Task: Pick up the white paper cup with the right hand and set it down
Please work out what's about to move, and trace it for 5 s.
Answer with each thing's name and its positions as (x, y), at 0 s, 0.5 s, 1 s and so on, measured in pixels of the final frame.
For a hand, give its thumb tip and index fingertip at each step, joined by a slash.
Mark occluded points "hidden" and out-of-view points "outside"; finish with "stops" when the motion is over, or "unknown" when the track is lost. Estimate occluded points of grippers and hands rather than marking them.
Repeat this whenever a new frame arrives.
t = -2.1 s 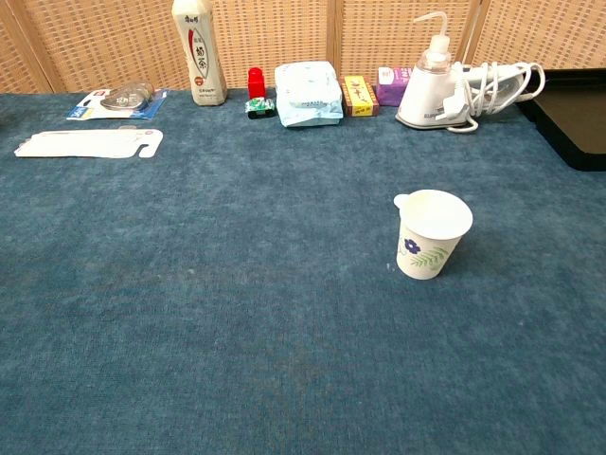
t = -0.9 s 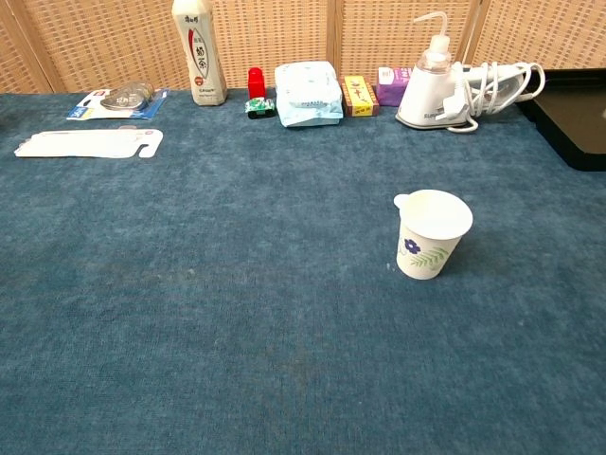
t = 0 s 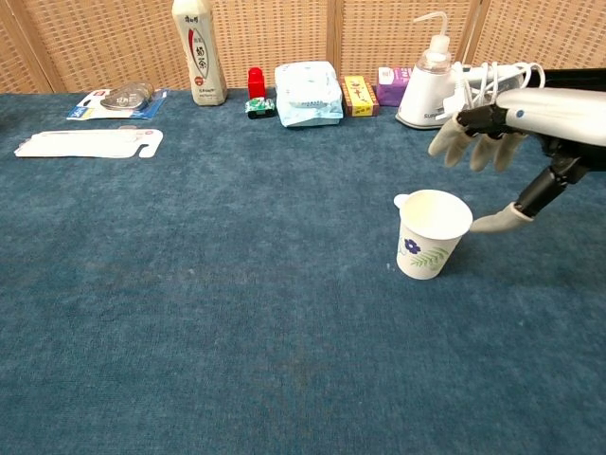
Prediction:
white paper cup with floral print: (432, 234) (432, 234) (431, 234) (430, 234) (433, 234) (431, 228) (397, 207) (420, 219) (438, 226) stops
five-fingered robot hand: (472, 227)/(431, 153) (444, 243)/(407, 174) (433, 246)/(399, 178) (419, 257)/(386, 188) (420, 250)/(407, 207) (412, 240)/(407, 196) (385, 204)/(385, 170) (414, 211)/(402, 181) (439, 225)/(413, 178) (437, 238)/(407, 191) (435, 244)/(400, 205)

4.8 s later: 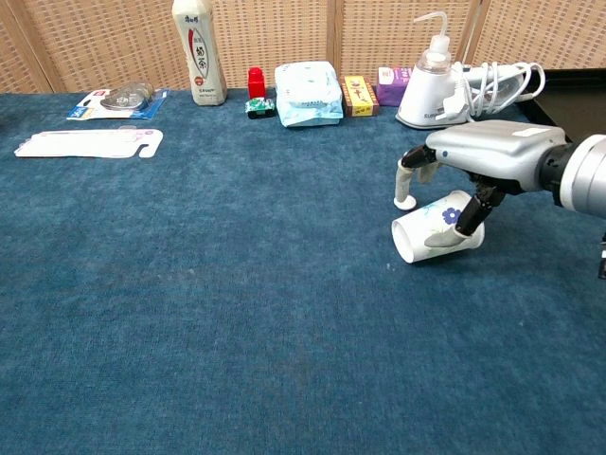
white paper cup with floral print: (439, 227) (439, 227) (438, 231) (424, 201) (393, 164) (381, 153) (382, 157) (391, 174) (407, 179) (426, 186) (422, 186)
five-fingered robot hand: (426, 243)/(401, 201) (449, 246)/(400, 211) (439, 249)/(396, 217) (395, 209)/(385, 172) (370, 150)/(369, 122) (361, 137)/(362, 112) (363, 144)/(366, 119) (373, 157)/(375, 131) (403, 143)/(403, 106) (424, 134)/(422, 87) (458, 112)/(455, 73)

